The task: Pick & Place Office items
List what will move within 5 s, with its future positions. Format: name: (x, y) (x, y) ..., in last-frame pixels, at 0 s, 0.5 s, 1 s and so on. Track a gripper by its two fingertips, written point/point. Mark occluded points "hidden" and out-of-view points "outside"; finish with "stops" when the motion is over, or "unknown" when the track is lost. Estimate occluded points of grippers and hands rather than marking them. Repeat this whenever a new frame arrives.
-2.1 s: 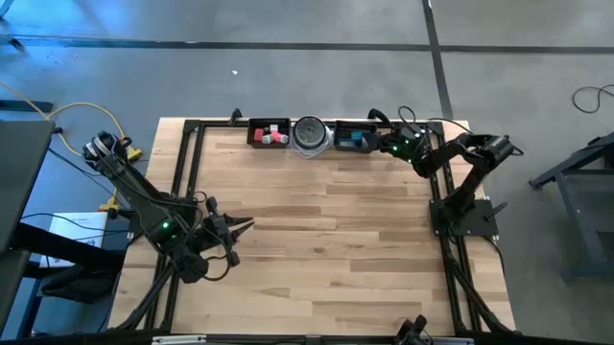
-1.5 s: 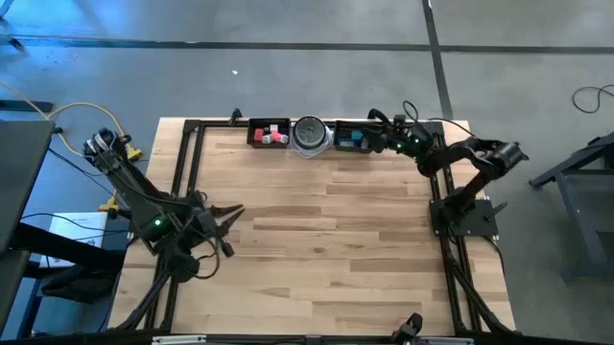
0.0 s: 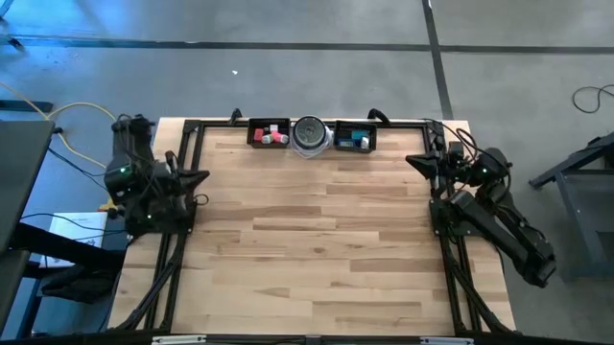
robot's left gripper: (209, 173)/(209, 173) (209, 181)/(209, 181) (208, 188)/(208, 188) (208, 161)/(208, 161) (218, 151)/(218, 151) (196, 139)/(196, 139) (202, 158)/(202, 158) (197, 144)/(197, 144) (171, 126)/(171, 126) (212, 145)/(212, 145) (228, 155)/(228, 155)
robot's right gripper: (405, 157)/(405, 157) (405, 157)/(405, 157) (404, 158)/(404, 158) (404, 159)/(404, 159) (402, 163)/(402, 163) (410, 165)/(410, 165) (416, 166)/(416, 166) (417, 166)/(417, 166) (417, 167)/(417, 167) (416, 172)/(416, 172) (416, 176)/(416, 176)

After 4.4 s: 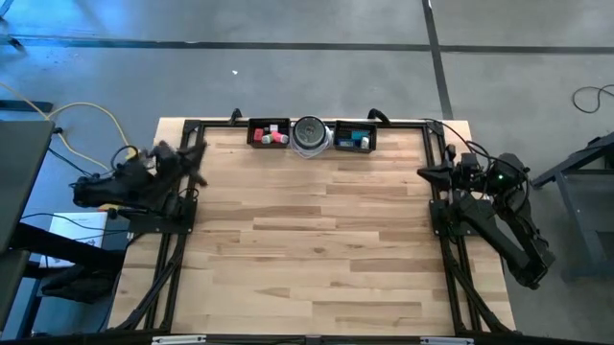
robot's left gripper: (205, 141)/(205, 141) (223, 149)/(223, 149) (239, 175)/(239, 175) (241, 185)/(241, 185) (241, 185)/(241, 185) (242, 187)/(242, 187) (243, 188)/(243, 188) (243, 187)/(243, 187) (248, 193)/(248, 193) (247, 191)/(247, 191) (242, 187)/(242, 187)
robot's right gripper: (417, 170)/(417, 170) (416, 176)/(416, 176) (417, 184)/(417, 184) (417, 186)/(417, 186) (421, 180)/(421, 180) (401, 184)/(401, 184) (386, 198)/(386, 198) (380, 202)/(380, 202) stops

